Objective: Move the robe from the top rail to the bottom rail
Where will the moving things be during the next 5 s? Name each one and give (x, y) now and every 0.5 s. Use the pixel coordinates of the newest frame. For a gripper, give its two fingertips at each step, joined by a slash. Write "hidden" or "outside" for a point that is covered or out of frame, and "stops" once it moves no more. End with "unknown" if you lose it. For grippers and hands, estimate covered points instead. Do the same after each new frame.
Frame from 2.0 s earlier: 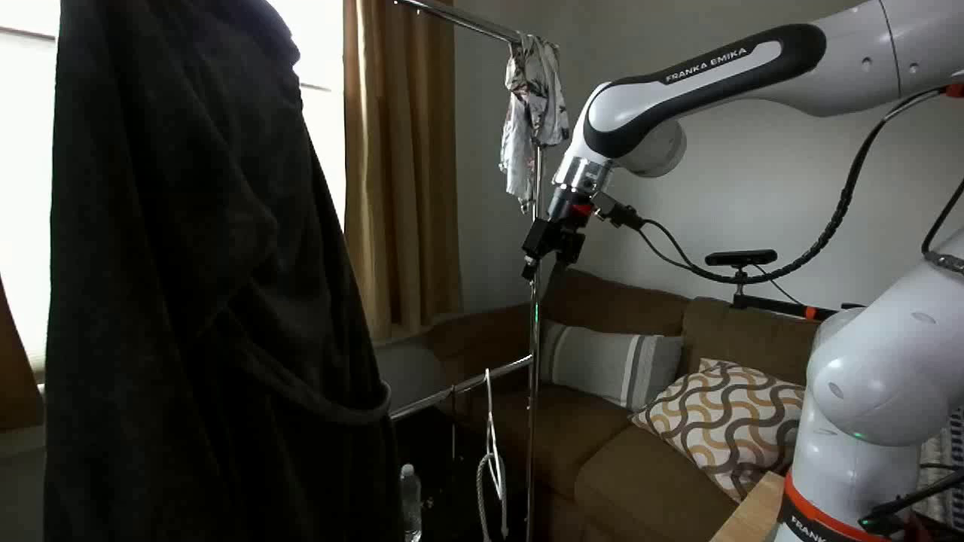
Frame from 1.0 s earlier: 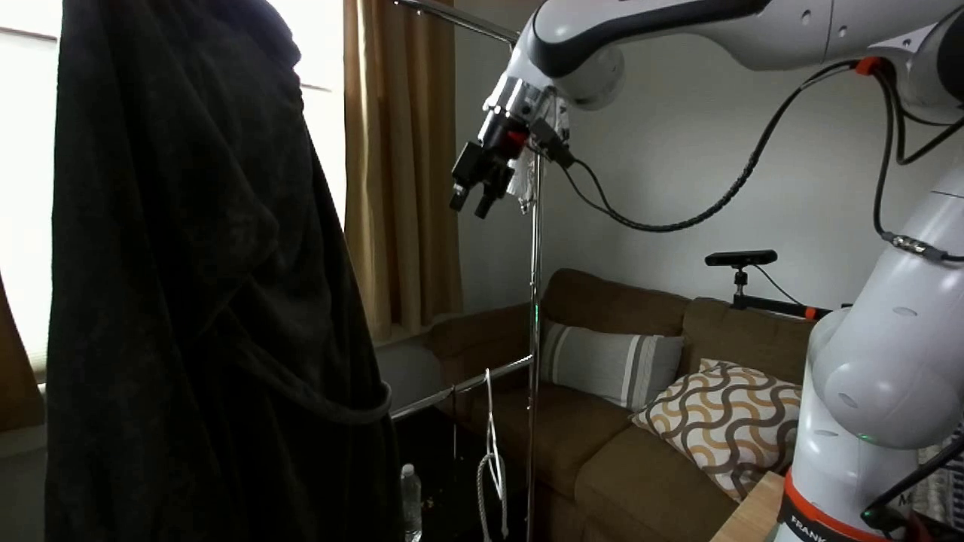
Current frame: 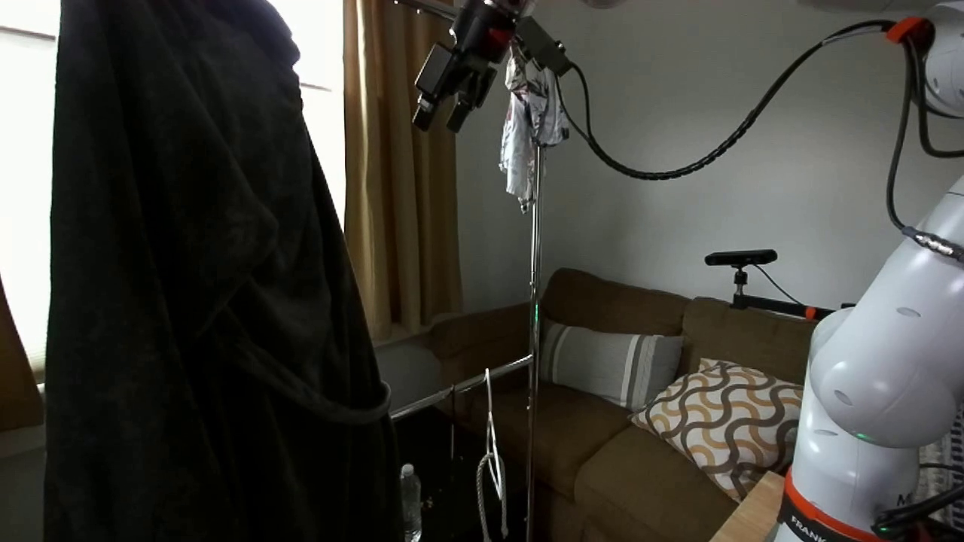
dark gray robe: (208, 294) (208, 294) (208, 294) (208, 294) (208, 294) (208, 294) (208, 294) (209, 294) (232, 297) (292, 299) (299, 287)
gripper: (451, 130)/(421, 130) (395, 49)/(356, 37) outside (361, 4)/outside outside outside outside outside (268, 18)/outside (296, 5)/outside (277, 3)/outside

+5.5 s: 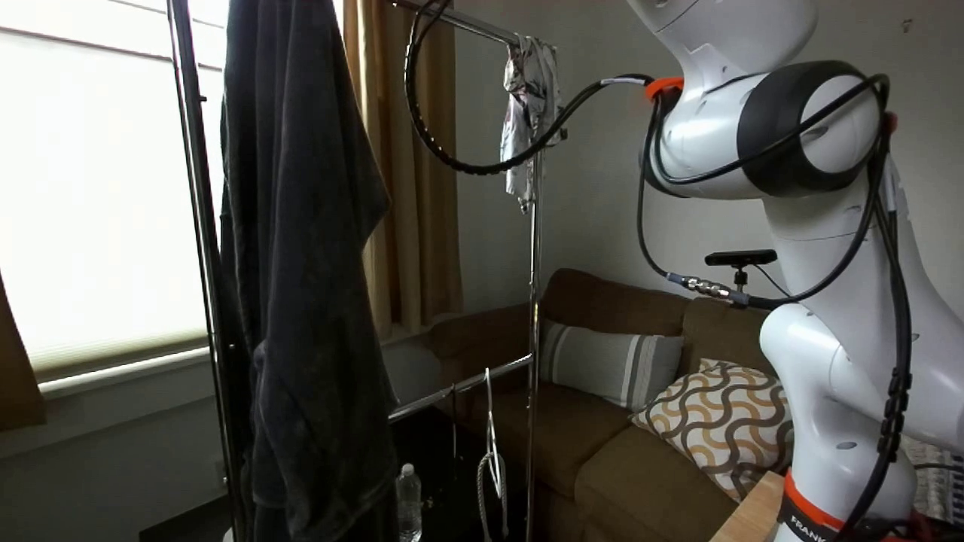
dark gray robe: (306, 275) (308, 271) (303, 268) (376, 287) (441, 300) (316, 305) (249, 312) (253, 320) (246, 328) (232, 334) (250, 329)
gripper: outside outside outside outside outside (289, 64)/(279, 62) (278, 100)/(268, 99) (253, 120)/(243, 118) (233, 134)/(222, 132) (228, 153)/(218, 151) (231, 130)/(222, 128)

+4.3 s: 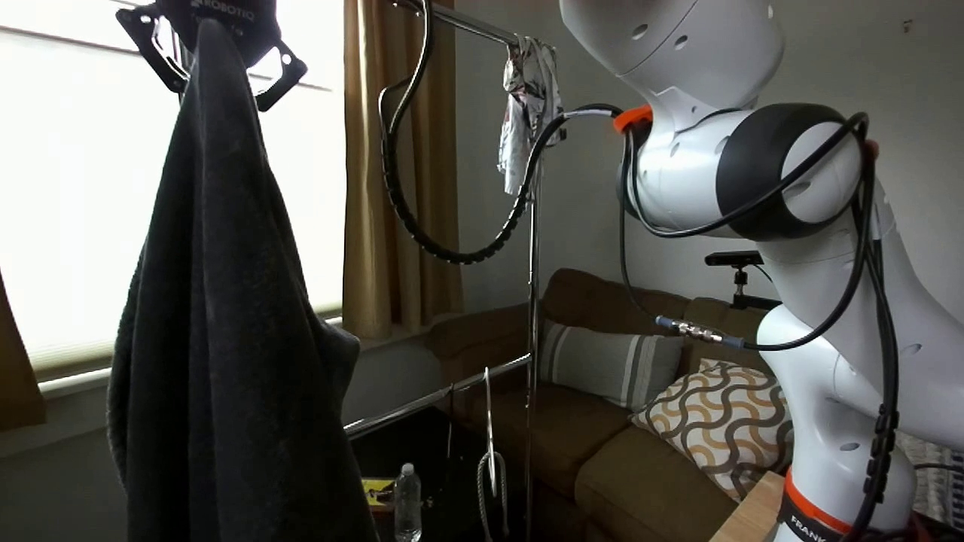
dark gray robe: (230, 337) (236, 328) (276, 331) (364, 342) (373, 343) (370, 363) (358, 395) (348, 404) (351, 414) (364, 427) (382, 439)
gripper: (231, 148)/(220, 146) (222, 133)/(212, 130) (244, 139)/(235, 136) (330, 171)/(322, 170) (353, 155)/(345, 154) (350, 192)/(343, 192) (328, 261)/(321, 262) (323, 271)/(317, 272) (324, 290)/(317, 290) (377, 332)/(371, 333) (390, 358)/(385, 360)

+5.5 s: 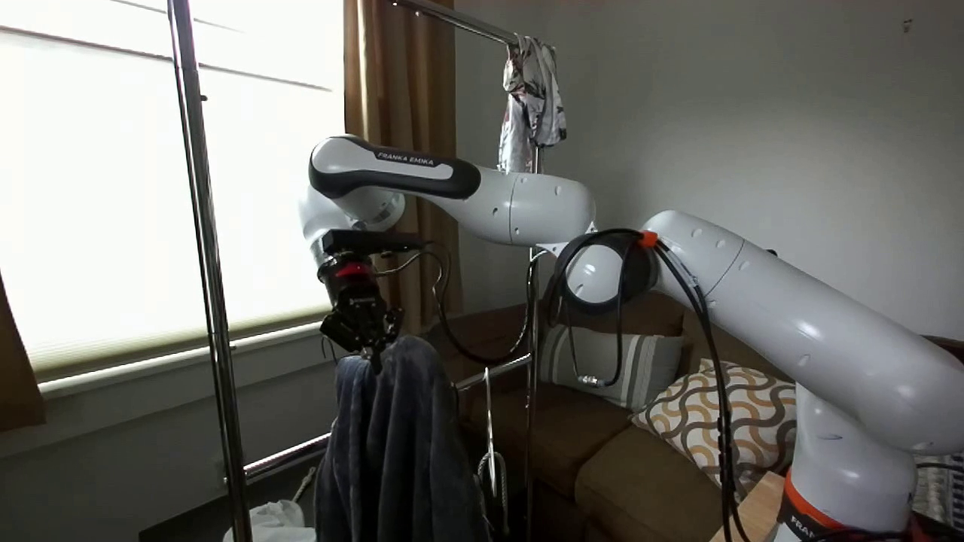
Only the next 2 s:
dark gray robe: (401, 452) (389, 482) (364, 497) (358, 497) (334, 513)
gripper: (389, 371)/(384, 373) (391, 431)/(386, 433) (363, 462)/(358, 464) (357, 460)/(352, 462) (365, 455)/(349, 460)

